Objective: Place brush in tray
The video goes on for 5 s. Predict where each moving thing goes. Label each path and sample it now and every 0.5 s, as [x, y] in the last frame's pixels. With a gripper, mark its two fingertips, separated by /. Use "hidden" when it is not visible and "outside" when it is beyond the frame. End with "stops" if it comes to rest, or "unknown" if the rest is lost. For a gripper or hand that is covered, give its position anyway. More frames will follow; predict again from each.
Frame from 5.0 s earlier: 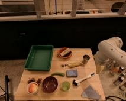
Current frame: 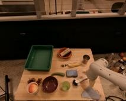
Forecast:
white dish brush: [82, 80] [82, 80] [82, 80] [82, 80] [82, 80] [82, 80] [83, 79] [84, 78] [85, 77] [85, 75] [86, 74]
robot's right gripper: [91, 86]/[83, 73] [91, 87]/[83, 74] [91, 87]/[84, 74] [90, 85]/[83, 72] [88, 84]/[82, 71] [86, 83]/[81, 73] [84, 80]/[83, 76] [84, 78]/[84, 77] [86, 77]/[85, 76] [87, 75]/[87, 75] [86, 73]/[86, 73]

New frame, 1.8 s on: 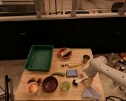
white dish brush: [82, 80] [82, 80] [83, 80] [83, 78] [84, 77] [85, 76] [86, 75] [84, 73] [81, 71] [78, 69] [75, 67]
robot's right gripper: [89, 85]/[83, 72] [87, 84]/[82, 71] [85, 82]/[82, 75] [84, 78]/[84, 78] [85, 77]/[85, 76] [86, 76]/[86, 75] [87, 75]/[87, 74] [85, 71]/[84, 70] [81, 68]/[81, 67] [79, 65]/[78, 65] [75, 63]/[75, 62]

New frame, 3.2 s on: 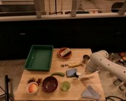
white dish brush: [86, 74] [83, 72] [80, 70] [77, 68] [74, 66] [70, 64] [67, 62] [64, 60] [61, 58] [58, 56] [55, 54]
robot's right gripper: [86, 73]/[86, 73] [84, 70]/[84, 70] [81, 67]/[80, 66] [77, 64]/[76, 64] [73, 61]/[72, 61] [68, 59]/[68, 58] [66, 57]/[66, 56] [64, 55]/[64, 54] [62, 54]/[61, 53] [60, 53]/[59, 53] [57, 53]/[56, 53]

